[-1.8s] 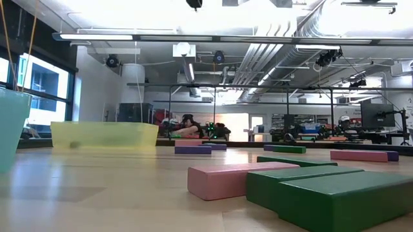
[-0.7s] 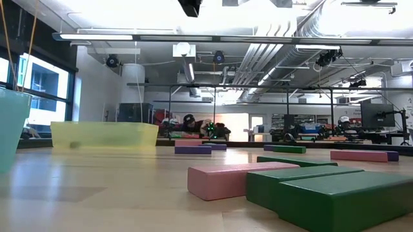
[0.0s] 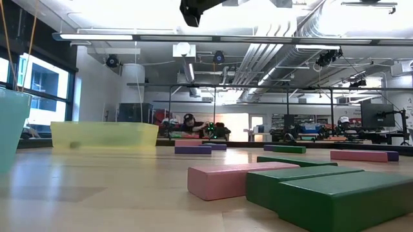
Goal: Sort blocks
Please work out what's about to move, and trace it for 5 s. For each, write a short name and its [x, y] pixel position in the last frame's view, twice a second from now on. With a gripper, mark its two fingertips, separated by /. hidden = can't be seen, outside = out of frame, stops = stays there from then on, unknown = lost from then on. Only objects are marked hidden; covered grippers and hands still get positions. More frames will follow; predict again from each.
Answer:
purple block: [372, 155] [365, 155] [358, 155] [354, 155] [353, 155] [351, 155] [355, 129] [371, 83] hidden hidden hidden
robot's right gripper: outside [385, 149]/[381, 140] [374, 154]/[369, 148] [361, 148]/[356, 145] [351, 151]/[350, 146] [354, 156]/[346, 151] [358, 161]/[355, 159] [371, 92]/[367, 93] outside outside outside

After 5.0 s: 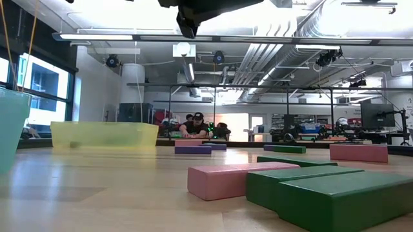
green block: [297, 164] [297, 164] [301, 163] hidden hidden hidden hidden hidden hidden [138, 89] [133, 115]
robot's left gripper: outside outside outside [201, 11]/outside outside outside outside outside [295, 5]/outside [159, 89]/[163, 90] [129, 120]/[132, 121]
robot's right gripper: outside [299, 57]/[280, 78] [281, 170]/[288, 166] [282, 184]/[282, 180] outside outside outside outside outside outside outside

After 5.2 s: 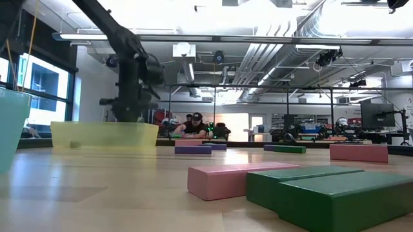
green block: [130, 129] [121, 137] stops
purple block: [193, 150] [193, 150] [193, 150] [193, 150] [193, 150] [193, 150] [191, 150] [200, 151] [209, 153] [241, 76] [261, 21]
robot's left gripper: [125, 131]/[129, 132] [117, 128]/[129, 131] [147, 94]/[158, 93] [207, 78]/[219, 67] [197, 122]/[214, 115] [194, 139]/[204, 139] [187, 148]/[196, 151] [198, 136]/[205, 140] [199, 162]/[203, 164] [244, 98]/[246, 95] [262, 18]/[264, 9]
robot's right gripper: outside outside outside [324, 1]/[320, 20] [301, 21]/[299, 39] [301, 23]/[298, 40] [301, 23]/[298, 40] [300, 23]/[297, 40] [301, 23]/[298, 40] [303, 25]/[298, 40] outside/[292, 1]

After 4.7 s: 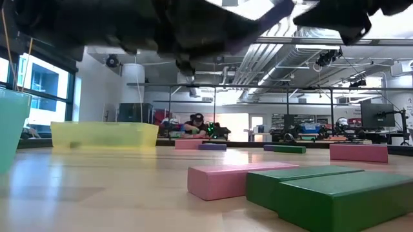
pink block: [359, 153] [359, 153] [359, 153] [359, 153] [359, 153] [359, 153] [359, 153] [359, 153] [359, 153] [348, 147] [326, 135]
purple block: [260, 26] [261, 17] [263, 8] hidden hidden hidden hidden hidden hidden hidden hidden
robot's left gripper: [255, 37]/[256, 30] [265, 12]/[267, 2] [265, 12]/[267, 2] [263, 25]/[268, 1] [262, 27]/[268, 4] [262, 28]/[268, 6] [262, 28]/[268, 6] [260, 34]/[268, 12] [256, 47]/[265, 26] [255, 51]/[264, 31] [255, 53]/[264, 33]
robot's right gripper: [302, 2]/[295, 22] outside outside outside outside outside outside outside [365, 122]/[362, 114] [361, 163]/[360, 158] [304, 115]/[304, 116]

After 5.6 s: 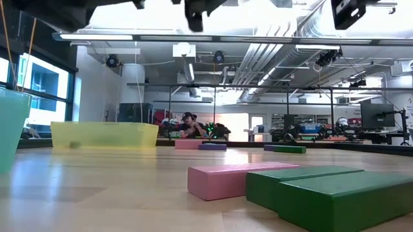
robot's left gripper: outside outside outside outside outside outside outside outside outside outside [3, 98]/outside
robot's right gripper: outside outside outside outside outside outside [338, 31]/[316, 56] [339, 31]/[316, 56] [335, 22]/[313, 49] stops

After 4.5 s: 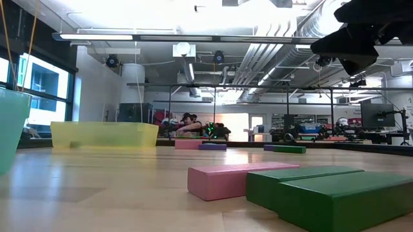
green block: [303, 186] [303, 186] [303, 186] [303, 186] [303, 186] [303, 186] [303, 186] [303, 186] [318, 185] [314, 171] [266, 158]
green block: [350, 200] [350, 200] [350, 200] [350, 200] [350, 200] [350, 200] [350, 200] [350, 200] [358, 202] stops
pink block: [241, 180] [241, 180] [241, 180] [241, 180] [241, 180] [241, 180] [241, 180] [241, 180] [241, 180] [232, 179] [232, 179]
robot's left gripper: outside [3, 98]/outside outside outside [263, 40]/[271, 20] [333, 60]/[343, 33] [334, 151]/[339, 149] [333, 159]/[333, 160] [343, 192]/[343, 192] [325, 172]/[325, 172] [265, 164]/[265, 164]
robot's right gripper: [334, 23]/[313, 50] [334, 24]/[313, 51] [335, 27]/[313, 53] [334, 9]/[311, 38] [336, 9]/[312, 39] [336, 8]/[312, 38] [334, 12]/[311, 41] [334, 14]/[312, 42] [335, 17]/[312, 44] [335, 18]/[312, 45] [336, 30]/[315, 55]

